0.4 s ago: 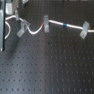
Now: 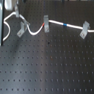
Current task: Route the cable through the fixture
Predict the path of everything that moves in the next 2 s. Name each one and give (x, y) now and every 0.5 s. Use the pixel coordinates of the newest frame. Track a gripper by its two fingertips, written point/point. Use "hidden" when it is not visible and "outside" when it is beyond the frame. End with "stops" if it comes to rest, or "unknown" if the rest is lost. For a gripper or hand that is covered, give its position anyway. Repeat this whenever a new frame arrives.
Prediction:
white cable: (37, 32) (32, 32) (31, 35) (32, 33) (33, 30)
robot gripper: (17, 17)/(18, 16) (19, 9)/(20, 8) (21, 11)/(22, 10) (18, 13)/(20, 12) (15, 14)/(17, 14)

